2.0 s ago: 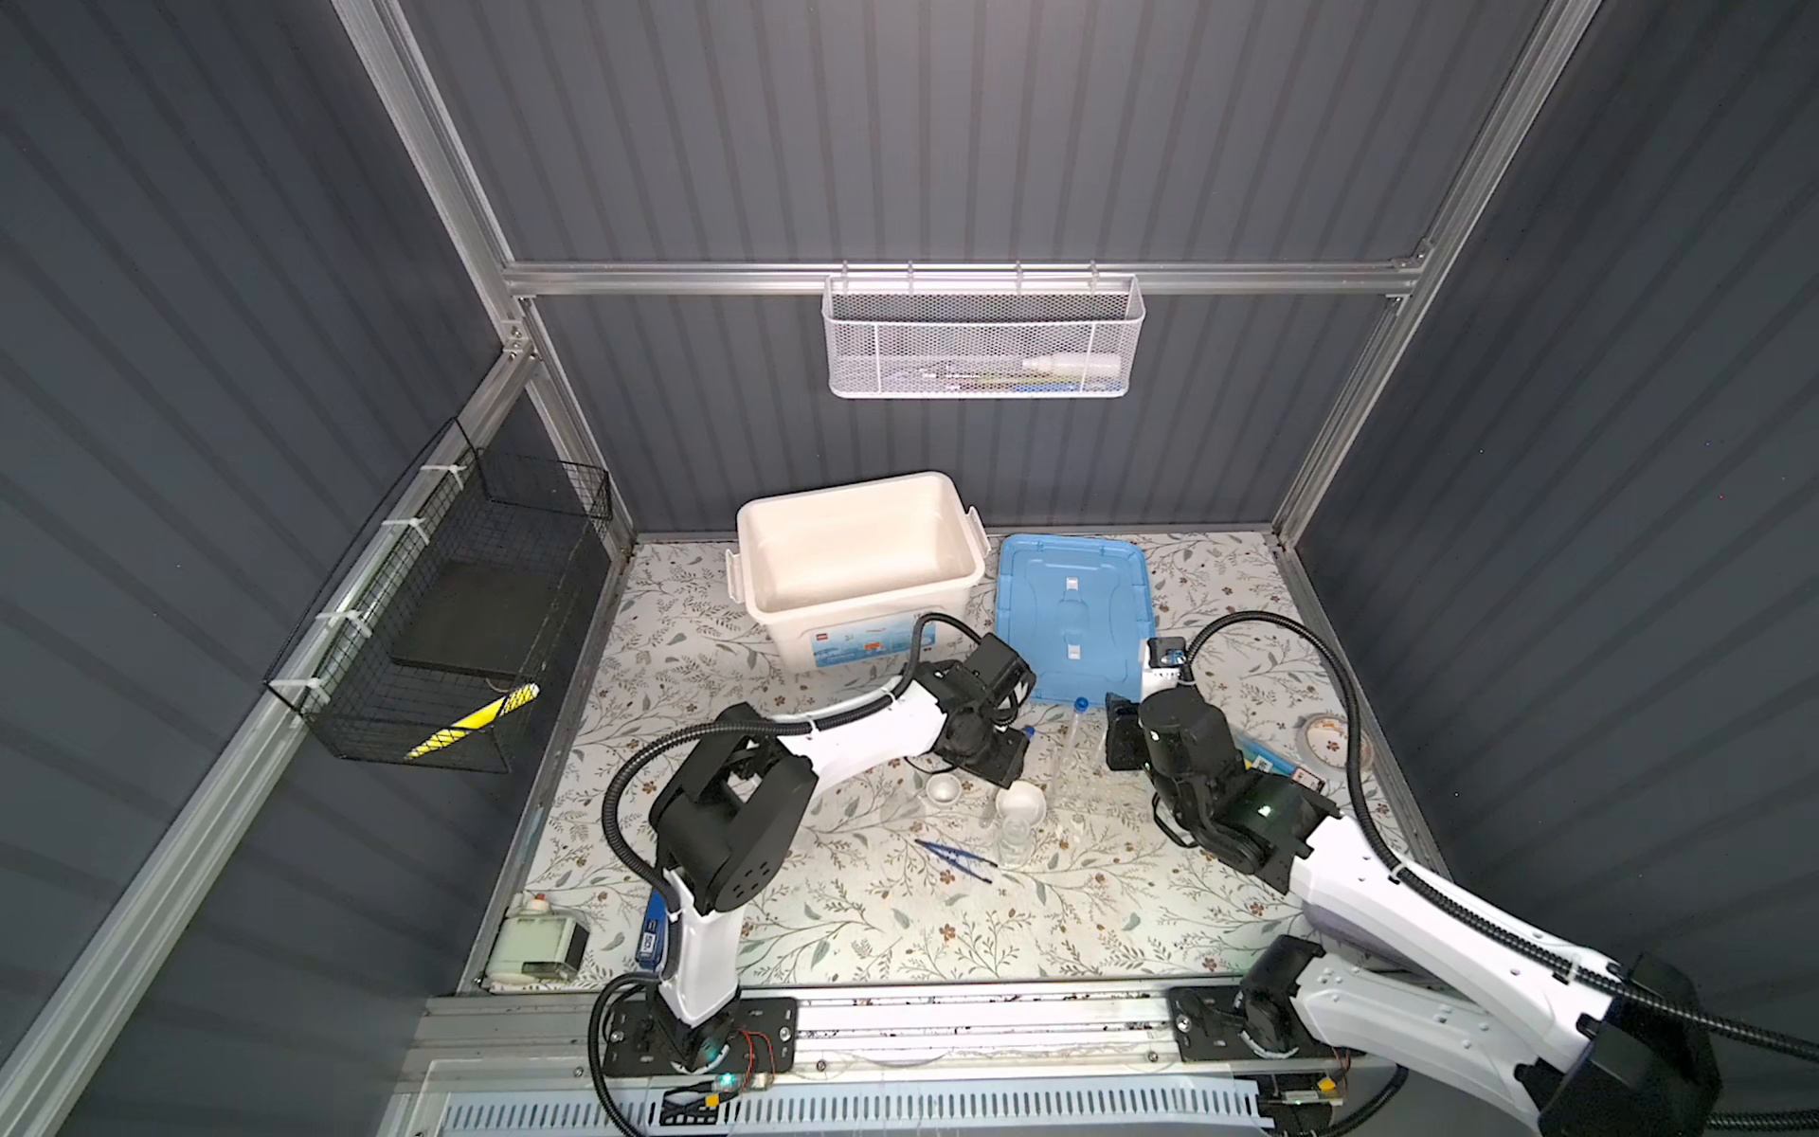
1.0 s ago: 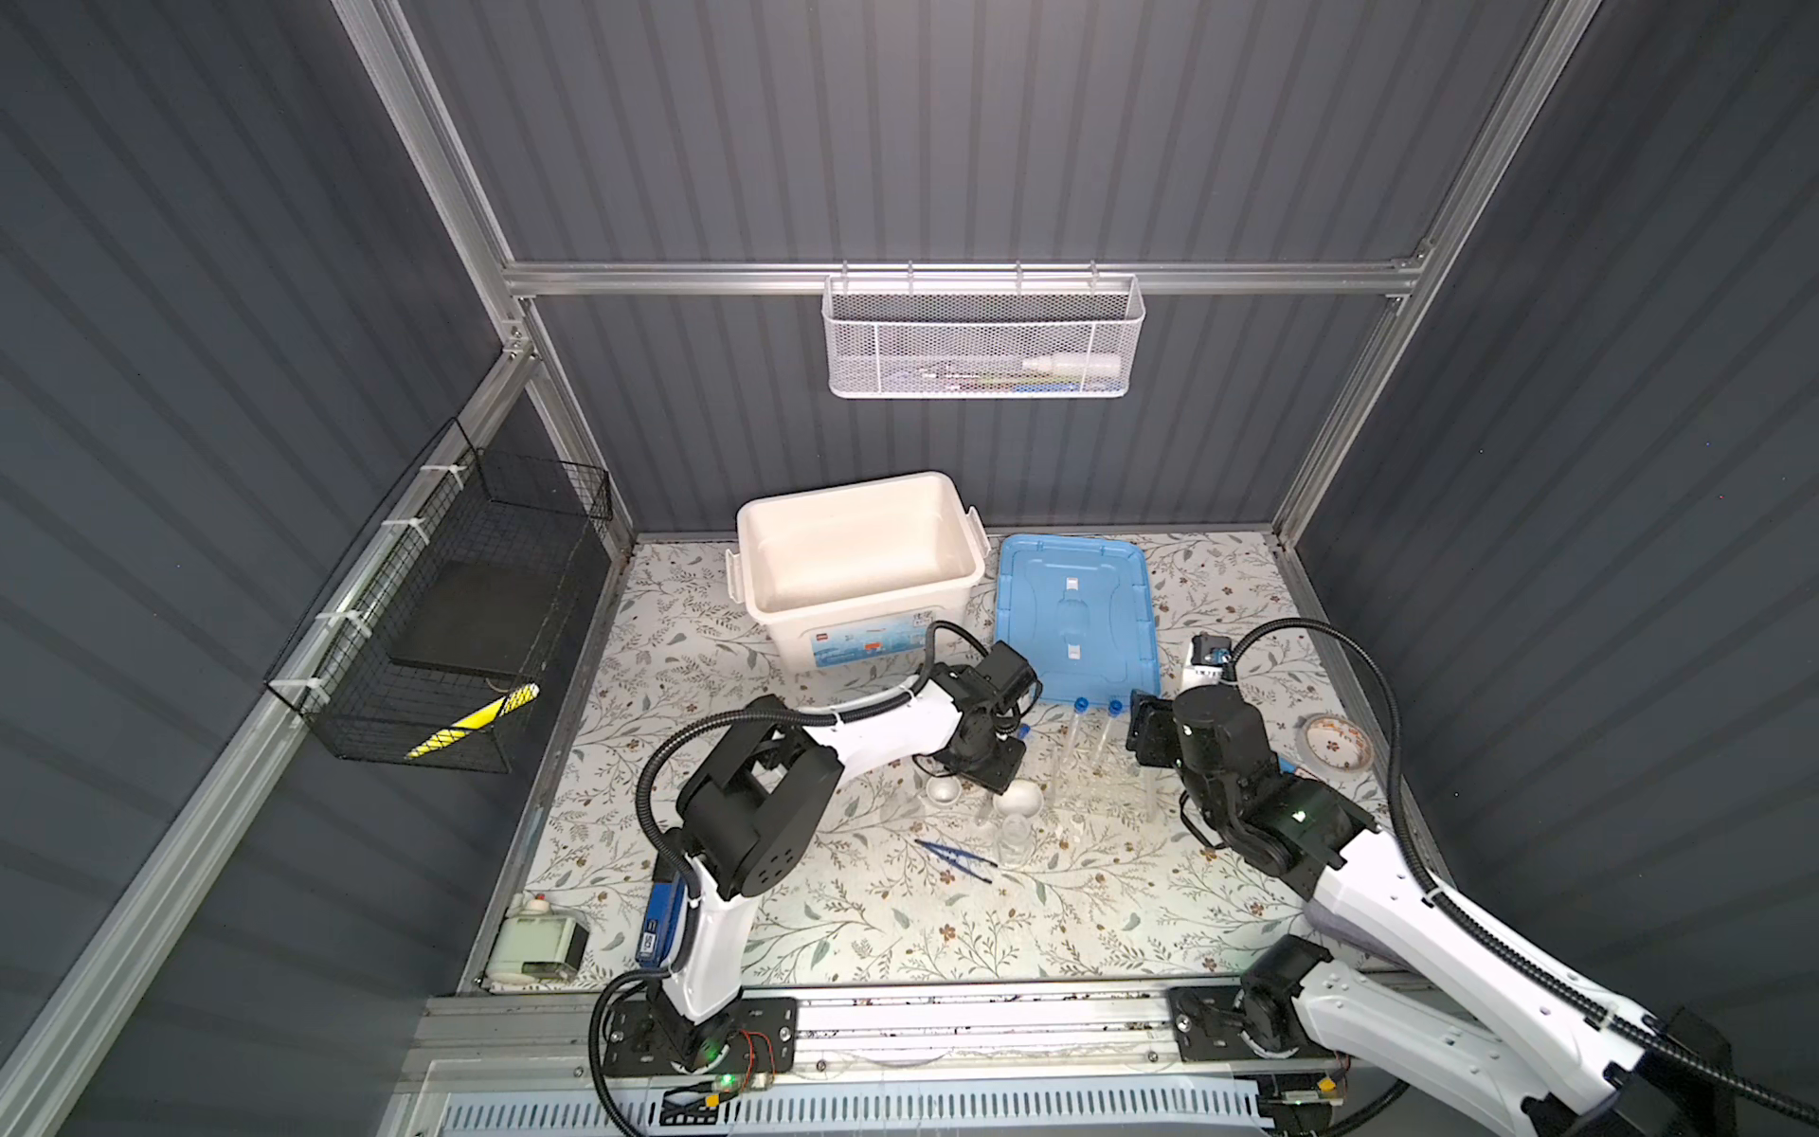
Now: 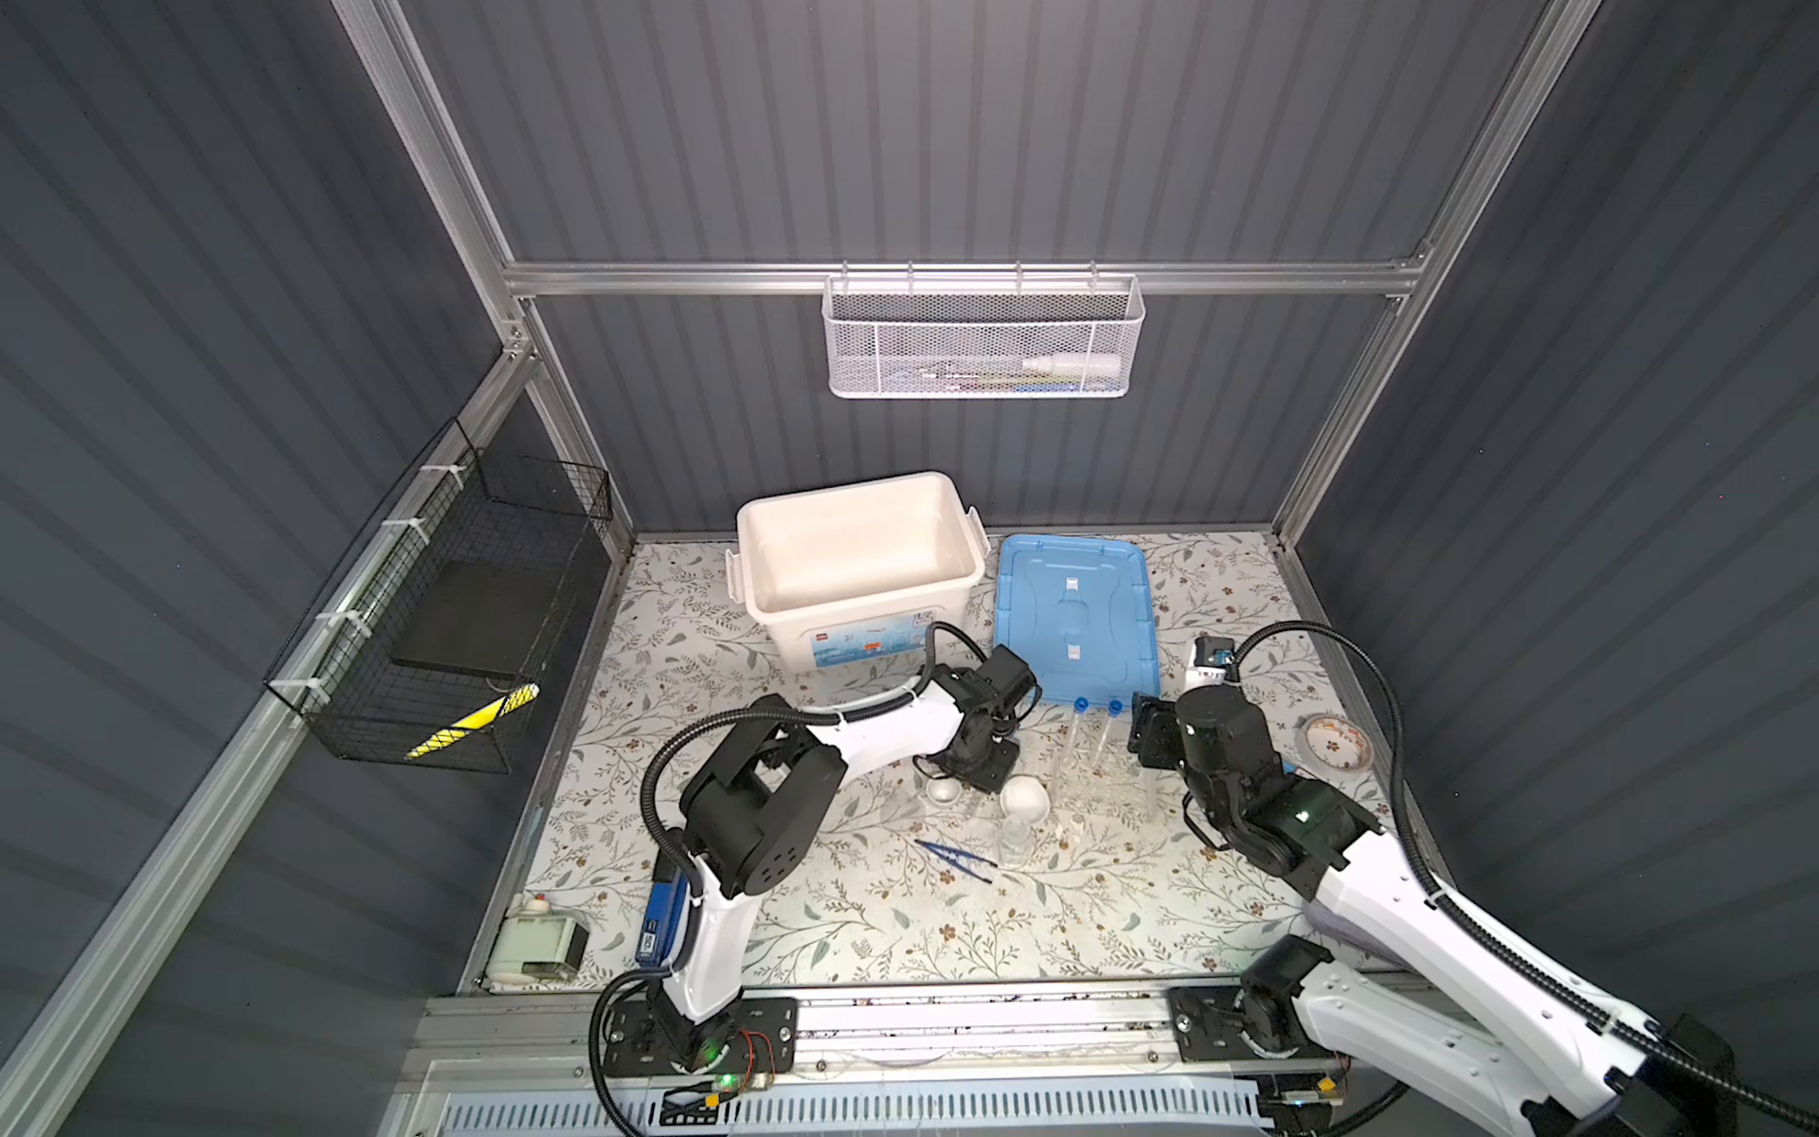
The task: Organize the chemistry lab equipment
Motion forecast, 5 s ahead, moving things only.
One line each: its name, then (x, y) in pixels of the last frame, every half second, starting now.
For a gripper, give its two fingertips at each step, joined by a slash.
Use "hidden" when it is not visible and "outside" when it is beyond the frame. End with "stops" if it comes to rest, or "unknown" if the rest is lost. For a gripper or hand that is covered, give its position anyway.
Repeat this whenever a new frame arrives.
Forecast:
test tube with blue cap: (1003, 756) (1003, 756) (1008, 747) (1015, 731) (1032, 706) (1057, 674) (1076, 655) stops
robot's left gripper: (976, 774)/(994, 782) (979, 776)/(986, 780) (980, 776)/(987, 779) (992, 746)/(999, 749) (1008, 715)/(1014, 720) (1030, 696)/(1036, 702) (1040, 691)/(1046, 697) (1044, 696)/(1050, 701) (1044, 693)/(1050, 699) stops
robot's right gripper: (1137, 696)/(1193, 702) (1140, 697)/(1198, 704) (1147, 692)/(1208, 704) (1153, 677)/(1205, 697) (1129, 656)/(1163, 679) (1097, 640)/(1118, 662) (1092, 634)/(1108, 655) stops

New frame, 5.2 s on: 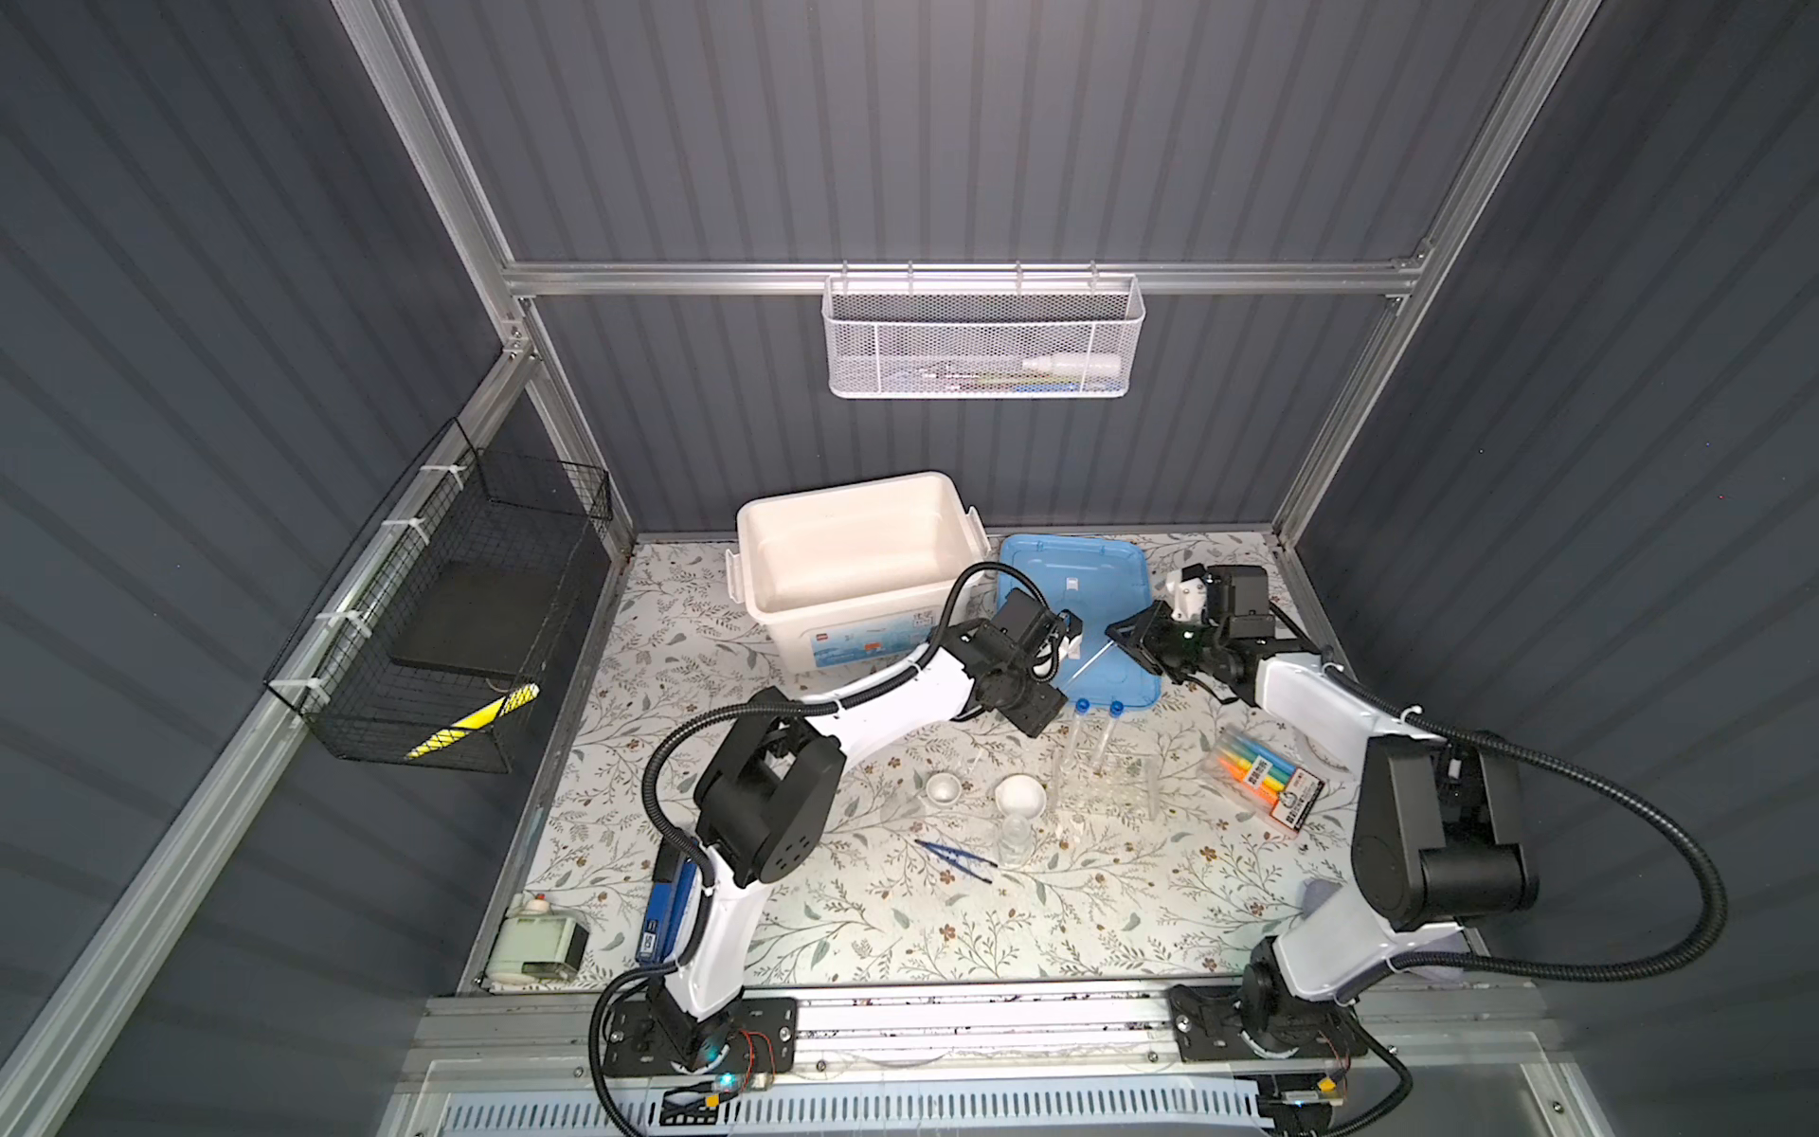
test tube with blue cap: (1094, 657) (1134, 662) (1147, 699) (1143, 730) stops
robot's left gripper: (1019, 683)/(1053, 712) (976, 676)/(1030, 714) (955, 677)/(1014, 711) (932, 692)/(995, 720) (928, 694)/(991, 722) (926, 698)/(990, 725) (926, 699)/(989, 726) (926, 699)/(989, 726) (917, 684)/(983, 710) (870, 662)/(942, 674) (839, 668)/(912, 675)
robot's right gripper: (1106, 632)/(1113, 639) (1165, 606)/(1174, 613) (1179, 642)/(1192, 646) (1165, 676)/(1180, 679) (1160, 683)/(1174, 685) (1154, 687)/(1168, 689) (1146, 689)/(1164, 691) (1141, 691)/(1167, 693) (1136, 682)/(1190, 689) (1131, 658)/(1209, 669) (1124, 632)/(1200, 641)

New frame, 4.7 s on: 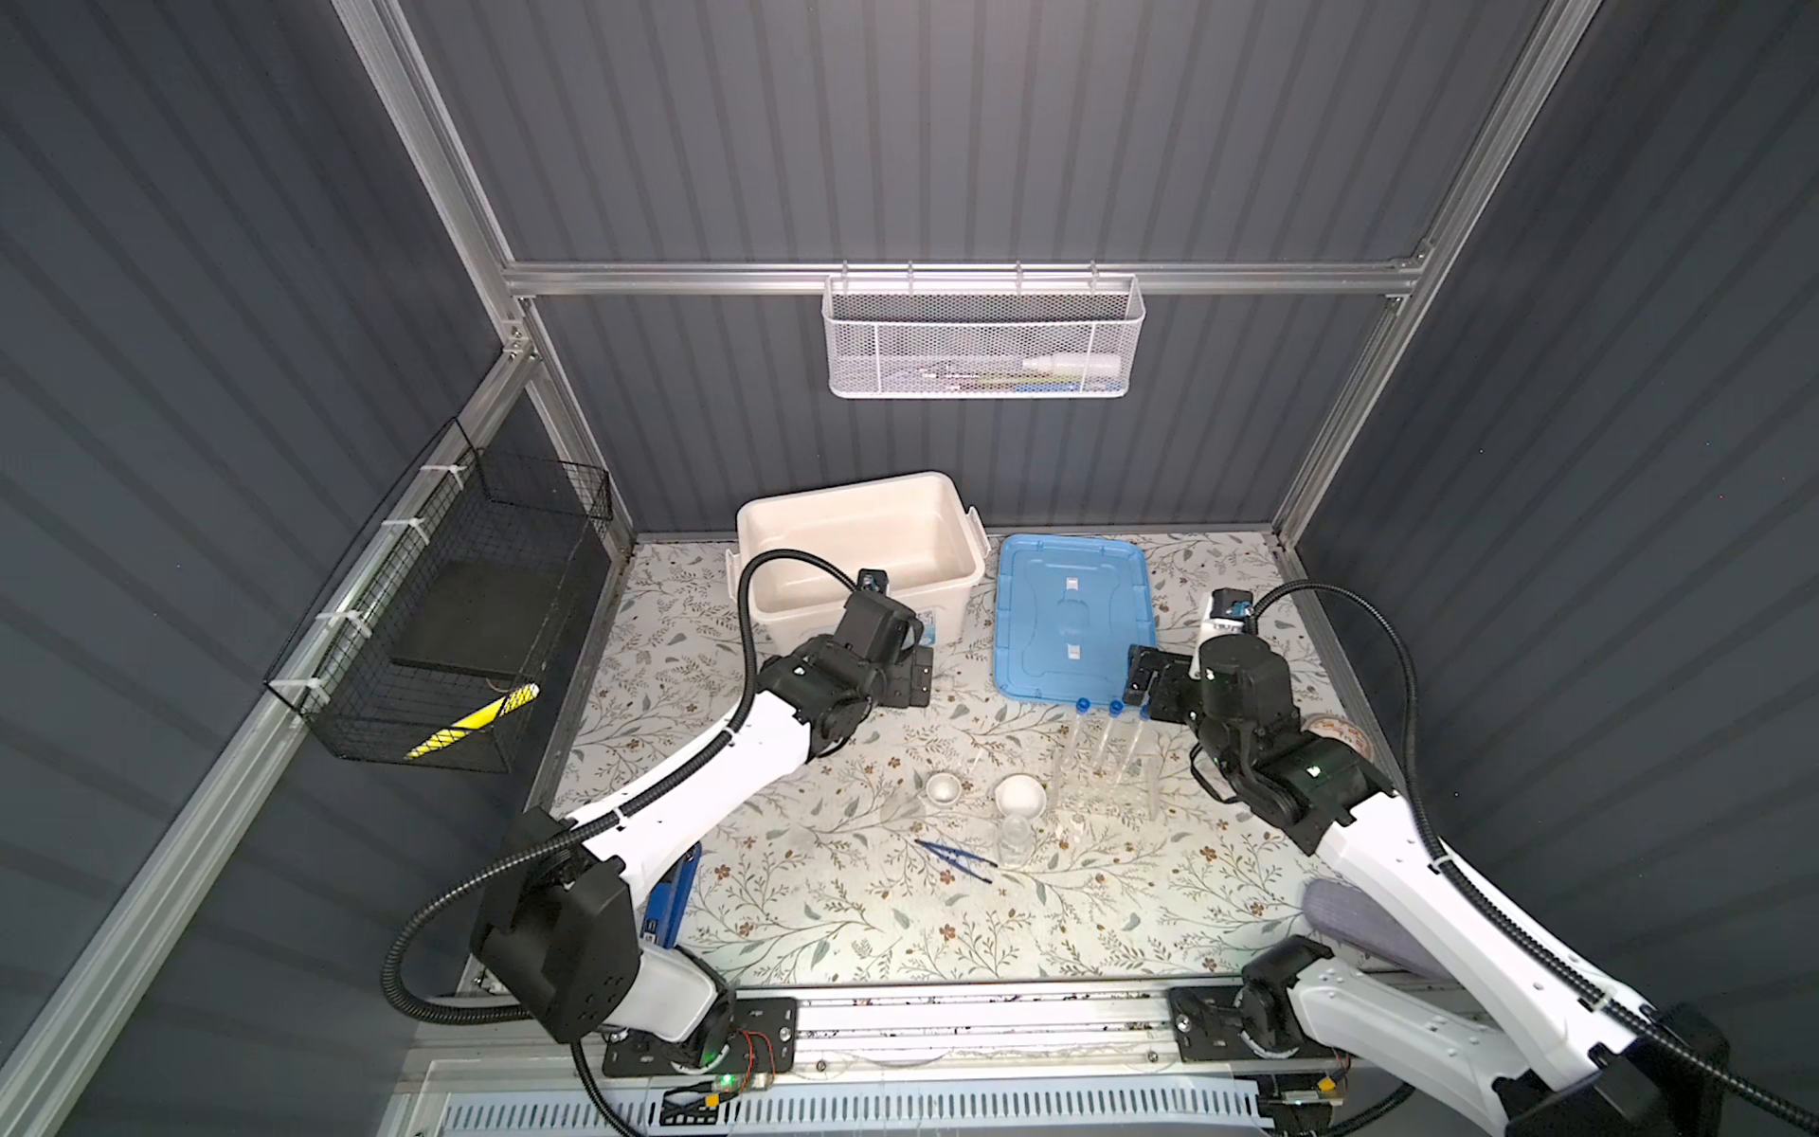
robot's left gripper: (847, 657)/(920, 664) (829, 672)/(902, 677) (772, 653)/(848, 644) (710, 656)/(785, 635) (716, 614)/(767, 598) (736, 602)/(765, 594) (751, 603)/(762, 601) (748, 607)/(771, 602) (751, 601)/(775, 595) (759, 587)/(782, 580) (762, 582)/(785, 575)
robot's right gripper: (1133, 649)/(1211, 661) (1118, 627)/(1194, 635) (1089, 613)/(1160, 617) (1040, 634)/(1105, 622) (1026, 682)/(1087, 665) (1018, 753)/(1075, 732) (1004, 749)/(1060, 726) (933, 729)/(973, 694) (913, 734)/(941, 700) (919, 709)/(942, 678) (922, 700)/(939, 674)

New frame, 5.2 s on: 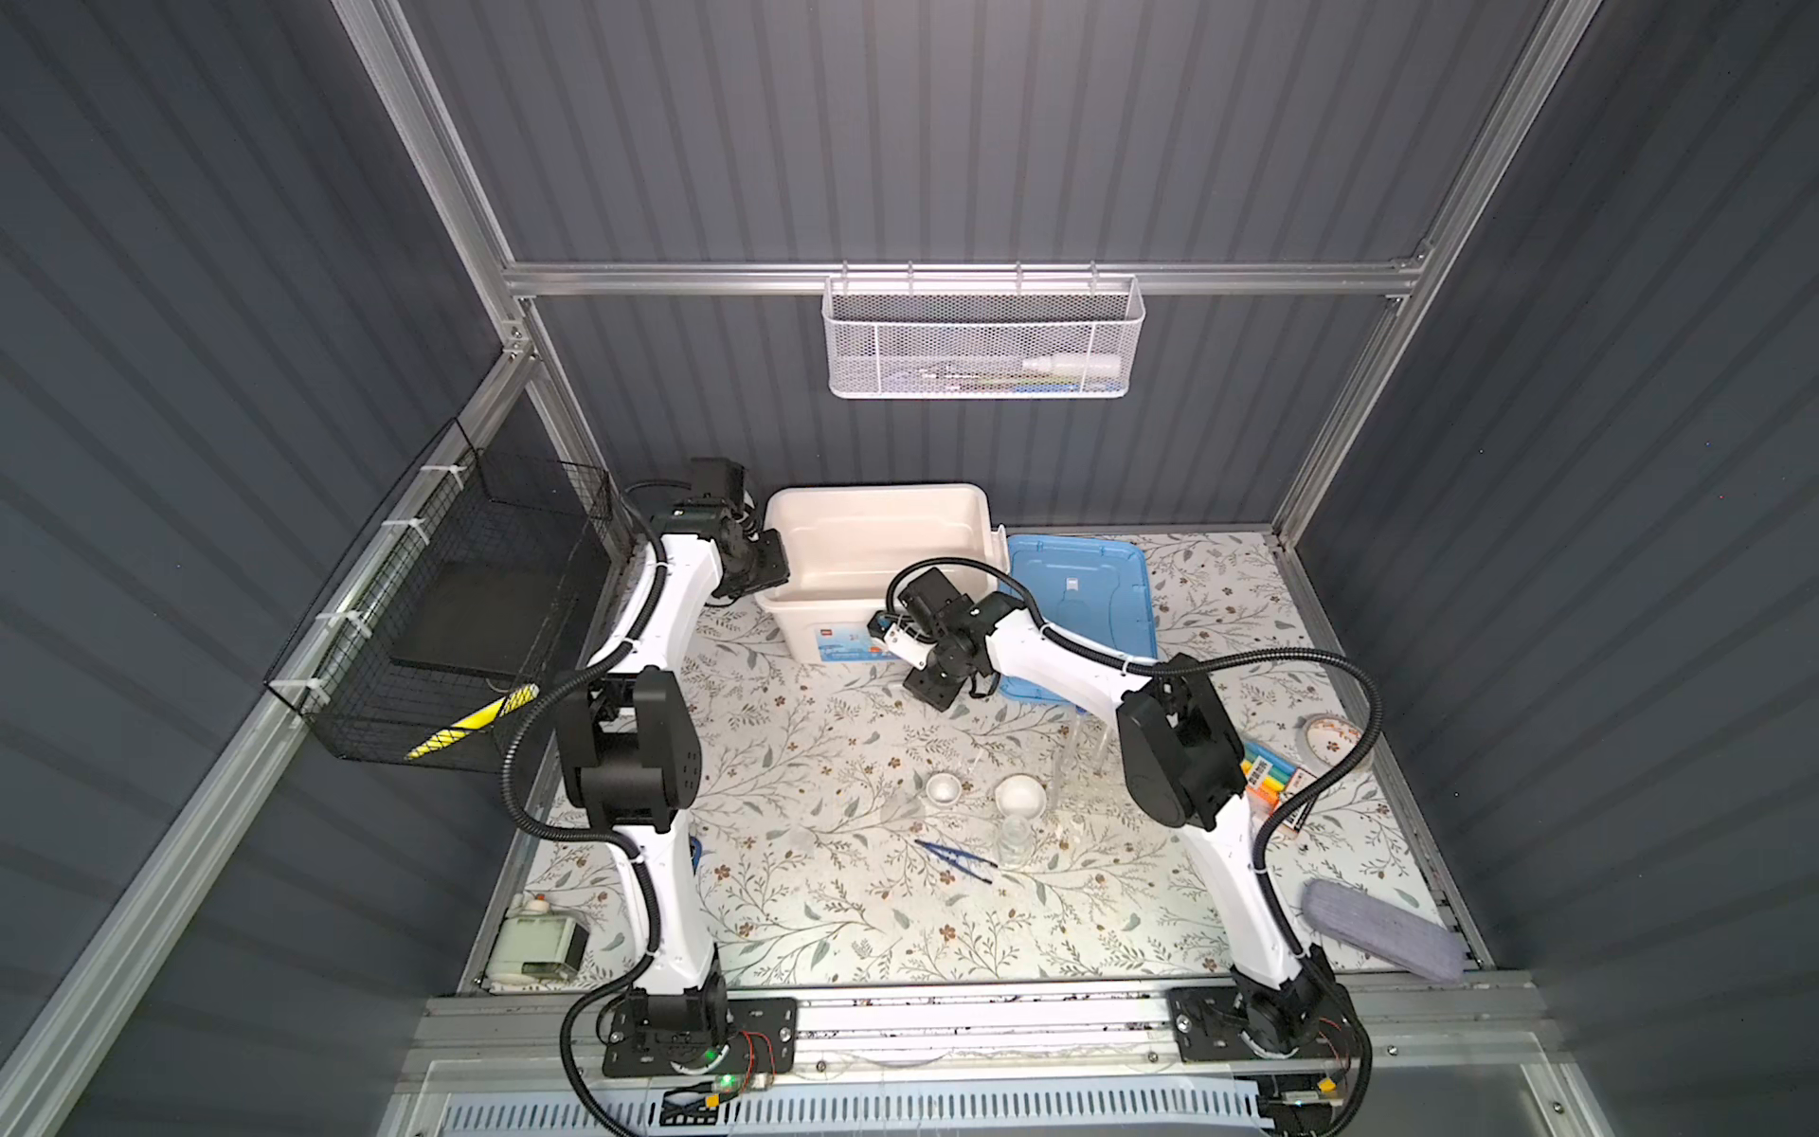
robot's left gripper: (762, 579)/(786, 572) (763, 578)/(787, 570) (768, 577)/(791, 569) (750, 564)/(803, 546) (810, 564)/(877, 588) (894, 663)/(927, 699) (920, 672)/(941, 706) (929, 677)/(946, 707) (929, 667)/(947, 700) (927, 643)/(948, 679) (930, 652)/(946, 681)
robot's right gripper: (917, 698)/(934, 672) (916, 695)/(931, 673) (922, 696)/(939, 670) (927, 677)/(952, 646) (943, 649)/(982, 612) (994, 588)/(1044, 571) (993, 585)/(1041, 580) stops

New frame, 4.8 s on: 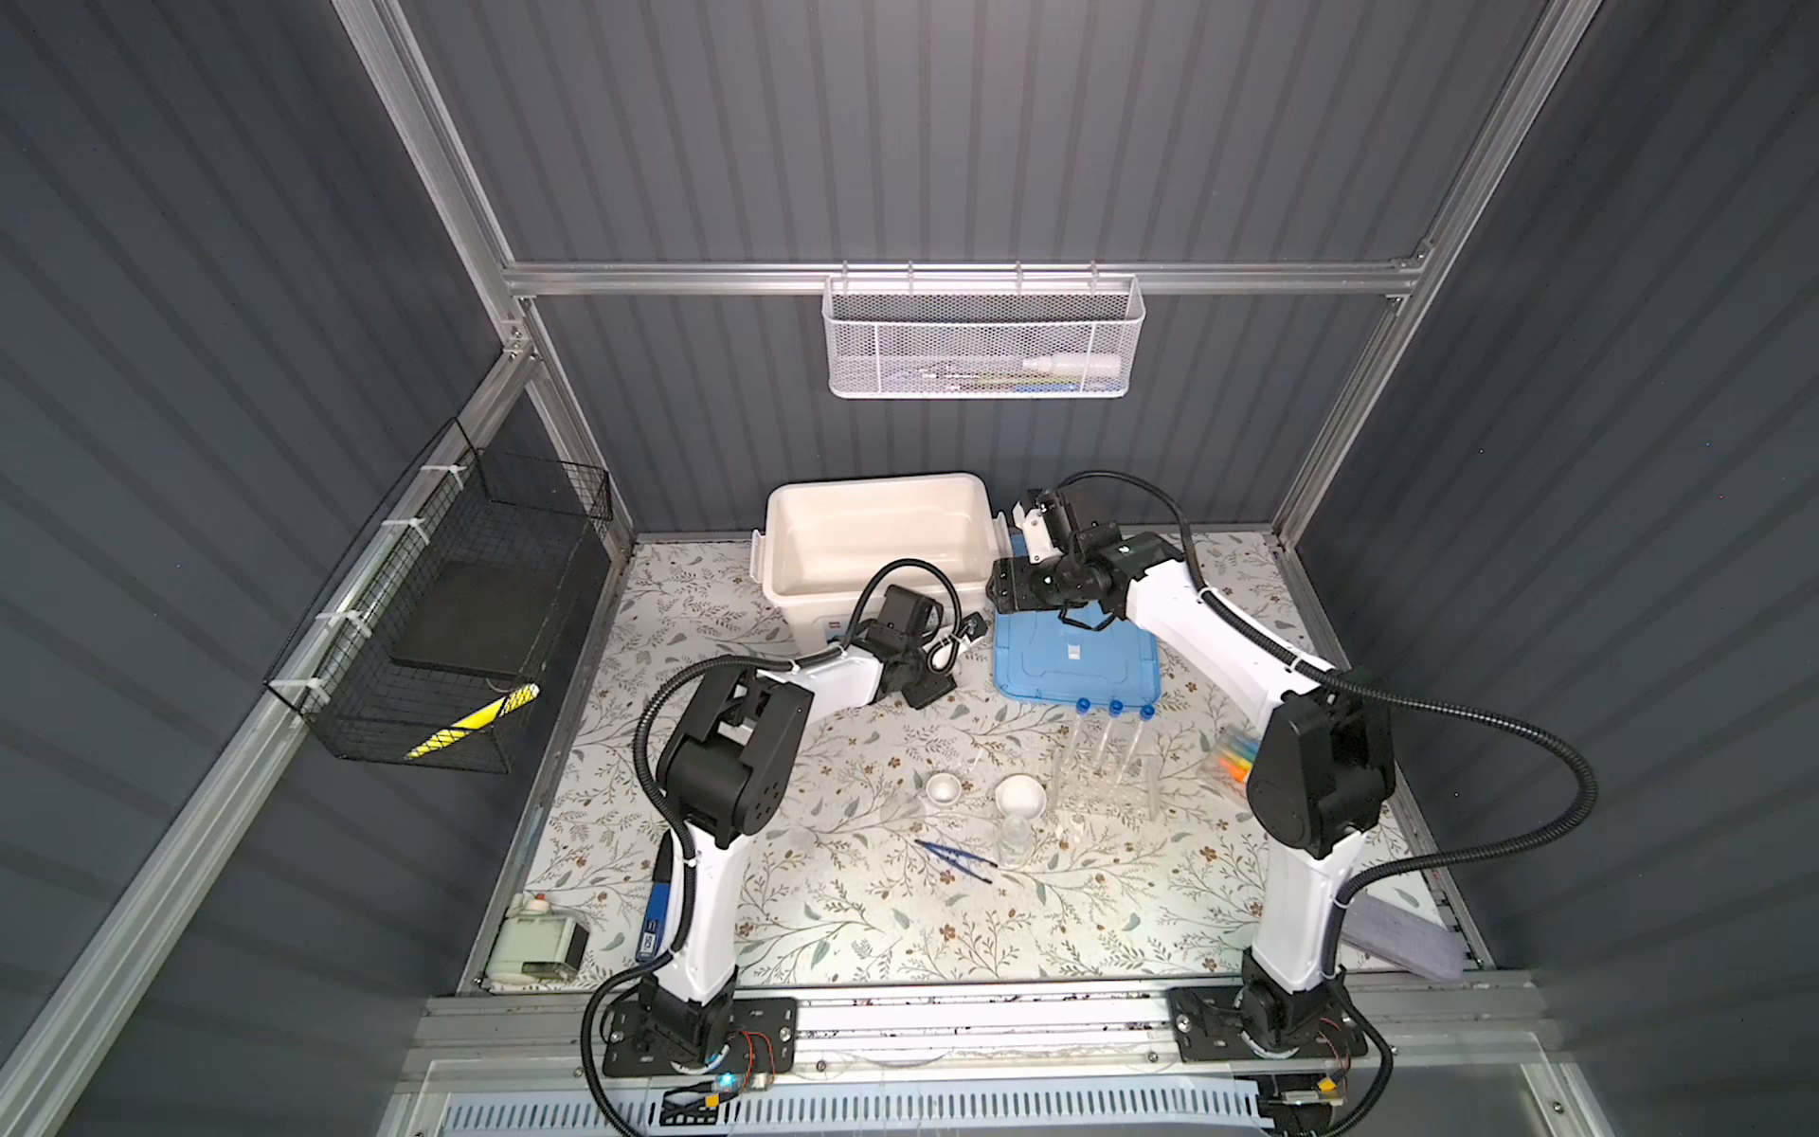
white plastic bin: (878, 566) (878, 566) (878, 566) (878, 566) (878, 566) (878, 566) (878, 566) (872, 573) (858, 598) (855, 621) (853, 623)
small white pestle: hidden hidden hidden (949, 640) (946, 621) (934, 579) (919, 540) (913, 537) (915, 537) hidden hidden
robot's left gripper: (928, 648)/(948, 683) (937, 670)/(944, 684) (935, 692)/(939, 699) (936, 671)/(941, 678) (933, 633)/(940, 639) (928, 589)/(935, 595) (908, 551)/(916, 556) (902, 548)/(910, 552) (909, 555)/(917, 558) (919, 608)/(926, 610) (915, 634)/(922, 635)
robot's right gripper: (987, 591)/(1033, 588) (981, 582)/(1023, 581) (980, 575)/(1022, 575) (975, 564)/(1013, 566) (977, 574)/(1007, 576) (979, 564)/(998, 566) (976, 574)/(997, 576) (980, 579)/(991, 580) (971, 596)/(981, 598) (972, 619)/(984, 622) (967, 629)/(982, 633)

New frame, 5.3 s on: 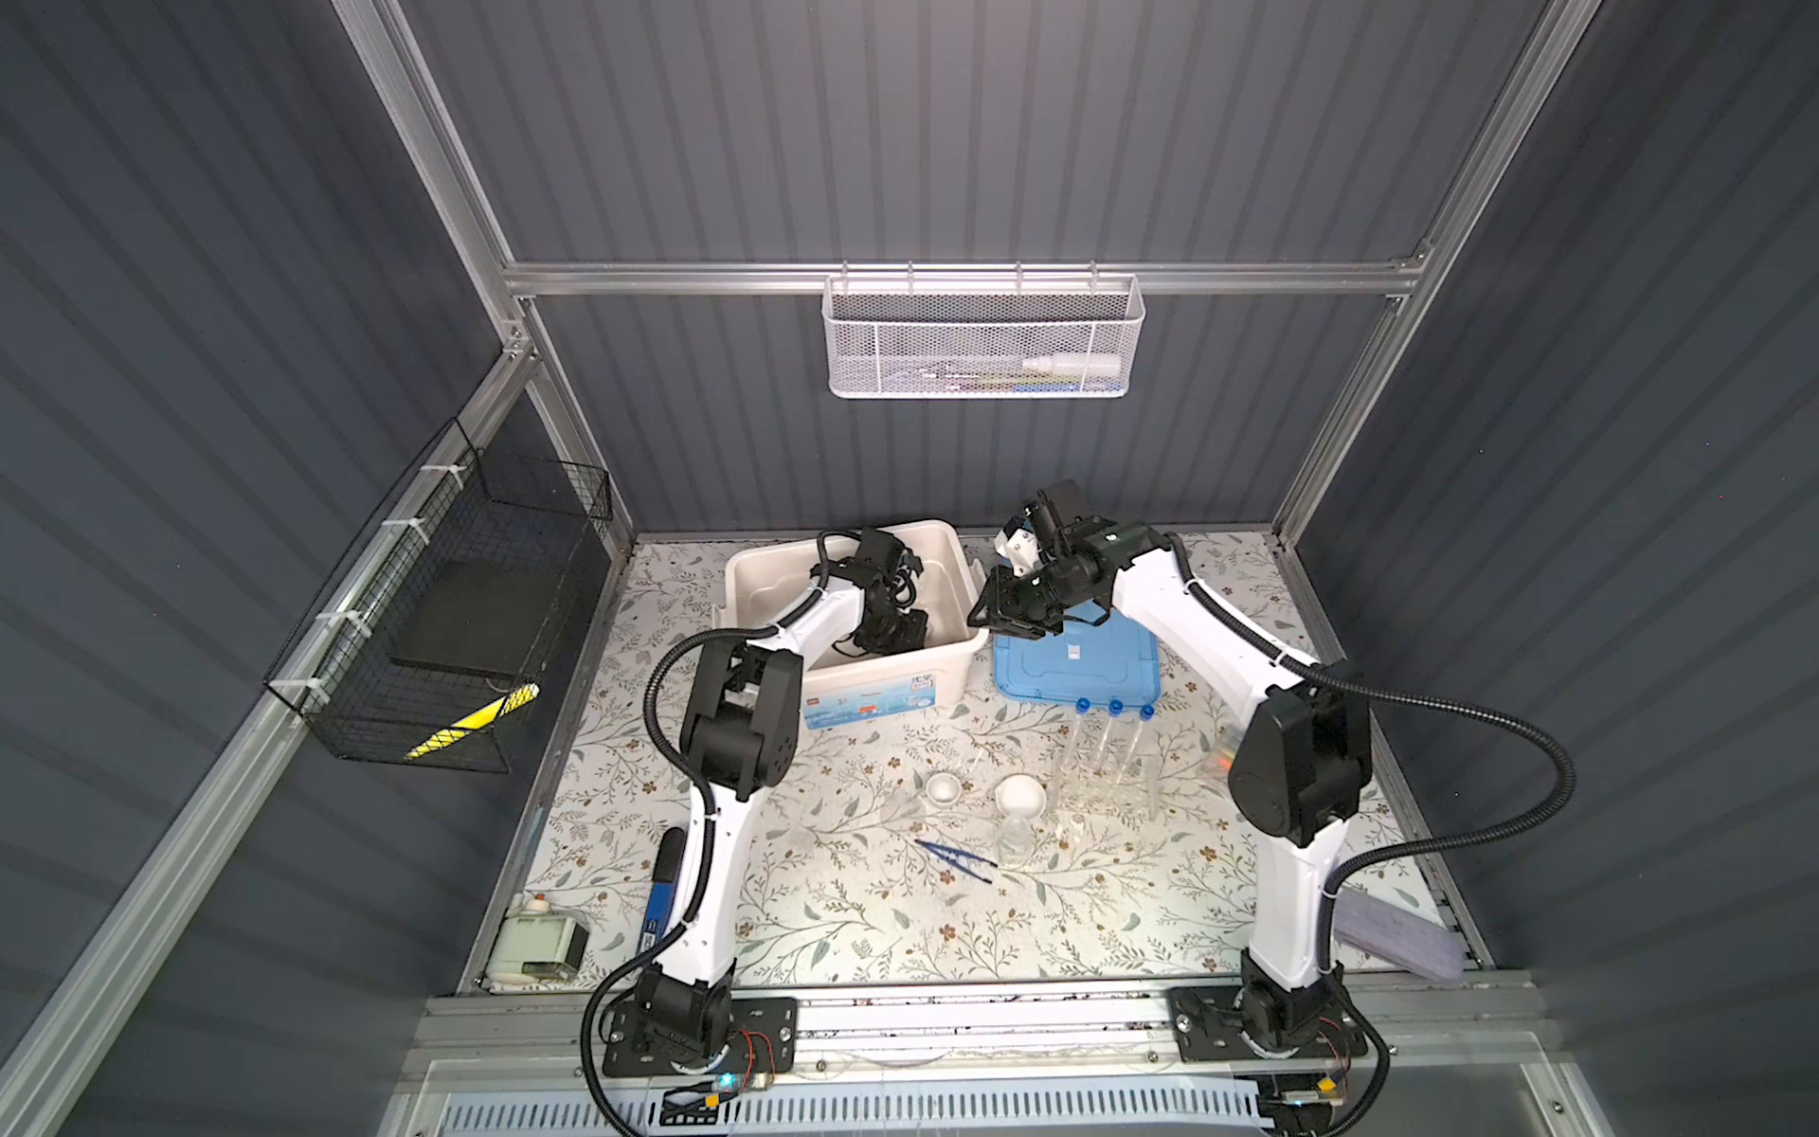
robot's left gripper: (913, 648)/(922, 649) (887, 590)/(940, 597) (844, 604)/(916, 615) (854, 728)/(925, 735) (869, 796)/(907, 797) (889, 794)/(915, 795) (893, 792)/(909, 792) (902, 792)/(908, 792) (897, 773)/(903, 773) (900, 677)/(907, 678) (861, 600)/(868, 600)
robot's right gripper: (967, 623)/(986, 629) (963, 606)/(998, 616) (977, 593)/(1026, 597) (1015, 629)/(1068, 626) (1019, 636)/(1072, 634) (1019, 641)/(1072, 640) (1019, 642)/(1073, 641) (1018, 644)/(1072, 643) (1018, 644)/(1072, 643) (1009, 643)/(1062, 643) (998, 639)/(1047, 638)

